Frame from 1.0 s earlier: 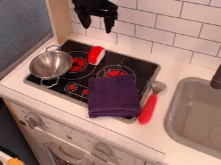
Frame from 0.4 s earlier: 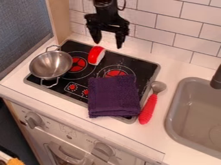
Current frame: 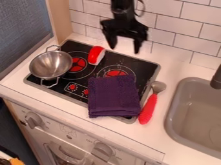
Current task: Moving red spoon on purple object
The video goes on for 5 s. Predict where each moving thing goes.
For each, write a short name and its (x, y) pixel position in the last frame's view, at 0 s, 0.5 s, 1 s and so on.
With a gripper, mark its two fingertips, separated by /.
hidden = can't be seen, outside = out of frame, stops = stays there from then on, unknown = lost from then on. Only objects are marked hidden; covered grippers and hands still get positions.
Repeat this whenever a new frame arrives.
red-handled spoon: (151, 103) (151, 103) (151, 103) (154, 103) (154, 102) (152, 103) (146, 93) (137, 78) (128, 62) (111, 60) (102, 75)
purple folded towel: (113, 96) (113, 96) (113, 96) (113, 96) (113, 96) (112, 96) (108, 90) (108, 89) (107, 87) (106, 86) (105, 87)
black robot gripper: (113, 49)/(136, 53) (141, 69)/(167, 75) (145, 84)/(174, 90) (151, 87)/(176, 92) (155, 87)/(173, 91) (154, 88)/(171, 92) (149, 75)/(166, 80) (140, 57)/(157, 61) (130, 40)/(148, 42) (113, 38)/(131, 40) (105, 55)/(120, 58)

